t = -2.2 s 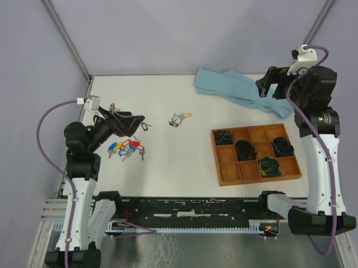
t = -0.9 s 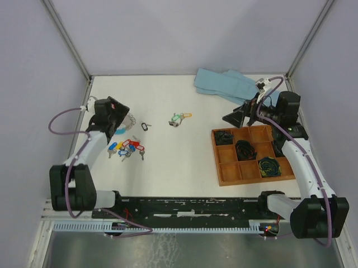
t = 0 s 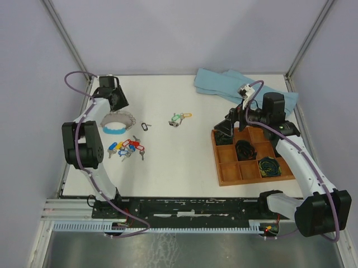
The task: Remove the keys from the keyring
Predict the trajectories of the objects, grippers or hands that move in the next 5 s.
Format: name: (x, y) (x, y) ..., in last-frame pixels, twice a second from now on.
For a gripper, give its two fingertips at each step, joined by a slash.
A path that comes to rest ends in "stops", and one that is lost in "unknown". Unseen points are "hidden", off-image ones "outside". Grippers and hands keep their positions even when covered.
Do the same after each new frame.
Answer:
robot's left gripper: (121, 108)/(127, 105) (125, 115)/(130, 110) (128, 118)/(132, 113) (130, 115)/(131, 114) (126, 115)/(129, 112) (128, 119)/(134, 112) (133, 115)/(133, 115) (132, 112)/(132, 112) (127, 110)/(129, 108) (106, 111)/(111, 105) (111, 113)/(114, 111)

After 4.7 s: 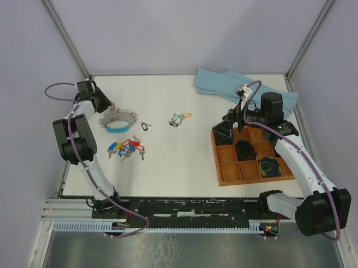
large metal keyring with blue handle: (119, 121) (119, 121) (119, 121) (119, 121) (119, 120) (119, 116) (125, 117) (142, 129) (158, 141) stops
key with red-framed tag: (112, 106) (112, 106) (113, 106) (116, 106) (115, 105) hidden hidden hidden (148, 161) stops
key with red tag: hidden hidden hidden hidden hidden hidden hidden hidden (138, 145) (142, 134) (144, 130)
robot's left gripper: (108, 108)/(112, 104) (110, 111)/(112, 108) (110, 109)/(113, 107) (113, 109)/(114, 108) (114, 108)/(114, 108) (110, 100)/(110, 100) (118, 96)/(118, 96) (138, 96)/(138, 96) (154, 117)/(154, 117) (143, 140)/(152, 137) (141, 140)/(150, 137)
robot's right gripper: (213, 128)/(222, 118) (213, 128)/(222, 118) (213, 128)/(222, 118) (213, 128)/(222, 119) (213, 128)/(222, 119) (213, 128)/(222, 118) (205, 145)/(208, 129) (191, 147)/(189, 128) (188, 151)/(187, 134) (178, 142)/(184, 135) (174, 139)/(181, 134)

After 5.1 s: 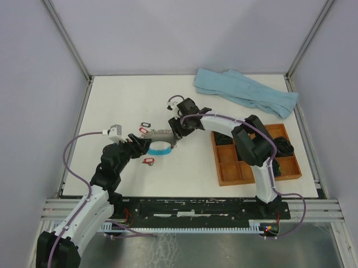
large metal keyring with blue handle: (159, 142) (161, 140) (162, 137) (164, 135) (166, 134) (168, 133) (169, 130) (170, 127) (176, 123) (184, 134) (186, 143)
key with red tag: (144, 130) (147, 130) (150, 131) (154, 130) (159, 129) (162, 128) hidden hidden (154, 146) stops
key with green tag: hidden hidden hidden hidden hidden (169, 133) hidden hidden (184, 128) (190, 140) hidden
robot's left gripper: (141, 142)/(150, 139) (143, 142)/(152, 140) (145, 143)/(153, 141) (151, 140)/(158, 141) (155, 137)/(166, 144) (156, 137)/(168, 146) (162, 132)/(169, 137) (162, 132)/(162, 132) (167, 122)/(167, 122) (183, 136)/(183, 136) (186, 142)/(186, 142)
robot's right gripper: (175, 139)/(182, 134) (174, 138)/(178, 136) (178, 135)/(178, 135) (178, 123)/(178, 123) (179, 122)/(179, 122) (179, 122)/(179, 122) (178, 123)/(178, 123) (176, 122)/(176, 122) (193, 113)/(198, 104) (204, 143)/(203, 123) (195, 141)/(194, 126)

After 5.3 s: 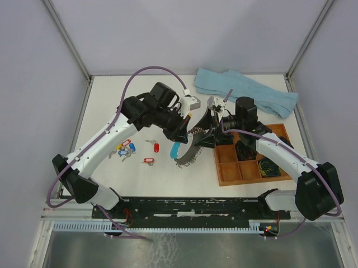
large metal keyring with blue handle: (187, 147) (188, 147) (189, 147) (188, 146) (187, 145) (185, 137) (181, 119) (180, 114) (177, 113) (181, 116) (184, 119)
key with green tag: hidden hidden (196, 164) (199, 162) (198, 162) (194, 156) (192, 145) hidden hidden hidden (191, 139)
robot's left gripper: (187, 142)/(187, 142) (187, 144)/(187, 144) (183, 142)/(186, 150) (171, 142)/(179, 155) (178, 141)/(180, 145) (179, 141)/(179, 141) (169, 111)/(169, 111) (174, 107)/(174, 107) (168, 103)/(168, 103) (172, 109)/(172, 109) (175, 112)/(175, 112)
robot's right gripper: (193, 144)/(191, 131) (191, 143)/(191, 141) (191, 142)/(190, 140) (190, 138)/(189, 137) (189, 138)/(189, 136) (193, 138)/(191, 129) (209, 140)/(209, 121) (201, 146)/(201, 129) (203, 149)/(202, 131) (197, 146)/(198, 131) (194, 145)/(194, 134)

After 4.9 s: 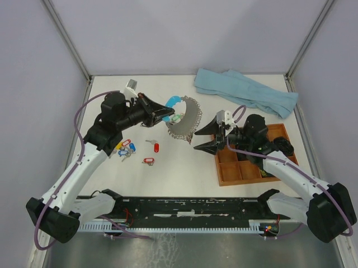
large metal keyring with blue handle: (183, 118) (185, 121) (186, 122) (187, 122) (187, 122) (181, 123) (174, 136) (178, 146) (193, 157) (202, 155) (200, 144)
key with green tag: (190, 139) (193, 140) (193, 144) (192, 144) (192, 144) (193, 141) (190, 146) hidden hidden hidden (203, 139)
robot's left gripper: (174, 111)/(174, 111) (176, 113)/(176, 113) (176, 114)/(176, 114) (177, 114)/(177, 114) (178, 114)/(178, 114) (170, 117)/(170, 117) (164, 132)/(164, 132) (155, 142)/(158, 139) (147, 138)/(148, 143) (166, 148)/(168, 153) (183, 146)/(186, 152)
robot's right gripper: (194, 147)/(194, 134) (194, 144)/(194, 136) (193, 143)/(193, 139) (191, 145)/(191, 140) (189, 144)/(189, 143) (191, 140)/(191, 140) (195, 147)/(195, 147) (196, 140)/(196, 140) (198, 141)/(198, 141) (198, 147)/(198, 147) (201, 143)/(201, 143)

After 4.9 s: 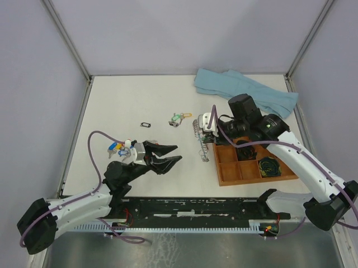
large metal keyring with blue handle: (201, 140) (197, 153) (198, 160) (204, 160) (206, 159) (205, 158) (203, 162) (200, 162) (202, 161) (197, 161) (192, 162)
key with green tag: (204, 138) (202, 143) (203, 144) (202, 148) (201, 149) (201, 150) (200, 150) (200, 150) (200, 150) (198, 153) (194, 156)
robot's left gripper: (178, 147)/(182, 155) (189, 149)/(191, 153) (194, 151)/(195, 155) (195, 151)/(196, 155) (196, 150)/(197, 154) (197, 152)/(198, 155) (198, 152)/(199, 155) (199, 151)/(199, 153) (199, 150)/(199, 150) (195, 152)/(195, 152) (192, 153)/(192, 153)
robot's right gripper: (203, 141)/(203, 141) (201, 144)/(201, 144) (202, 146)/(202, 146) (203, 148)/(203, 148) (201, 151)/(201, 151) (202, 150)/(202, 150) (201, 151)/(201, 151) (201, 150)/(201, 150) (201, 150)/(201, 150) (202, 153)/(202, 152) (198, 155)/(198, 155)

